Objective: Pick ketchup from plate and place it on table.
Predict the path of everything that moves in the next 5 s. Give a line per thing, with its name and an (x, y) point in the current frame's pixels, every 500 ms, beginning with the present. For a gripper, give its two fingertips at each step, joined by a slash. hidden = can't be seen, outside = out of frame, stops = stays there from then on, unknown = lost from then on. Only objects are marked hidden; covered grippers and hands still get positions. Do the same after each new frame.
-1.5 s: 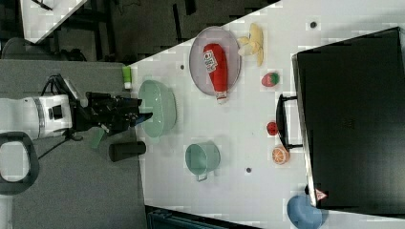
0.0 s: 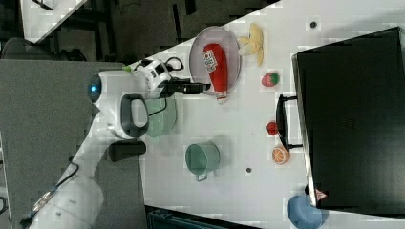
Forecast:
red ketchup bottle: (216, 70) (216, 70) (217, 69) (218, 68) (219, 68) (203, 74) (183, 83) (206, 105) (229, 127) (240, 135) (245, 137)
black robot gripper: (210, 87)/(192, 82) (221, 77)/(204, 75) (224, 69)/(207, 70) (225, 65)/(208, 67) (229, 64)/(211, 66) (214, 69)/(196, 71) (194, 78)/(175, 79) (218, 102)/(199, 101) (241, 127)/(223, 122) (238, 134)/(221, 125) (223, 134)/(206, 119)

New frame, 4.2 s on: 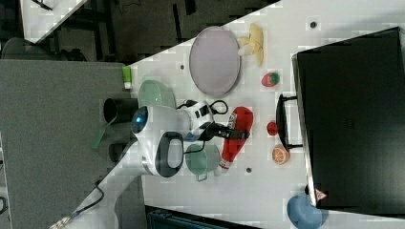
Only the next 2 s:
red ketchup bottle: (237, 134) (242, 136) (247, 137) stops
black robot gripper: (249, 135)/(231, 129) (233, 134)/(216, 123) (218, 134)/(201, 117) (184, 131)/(165, 109) (153, 129)/(130, 103)

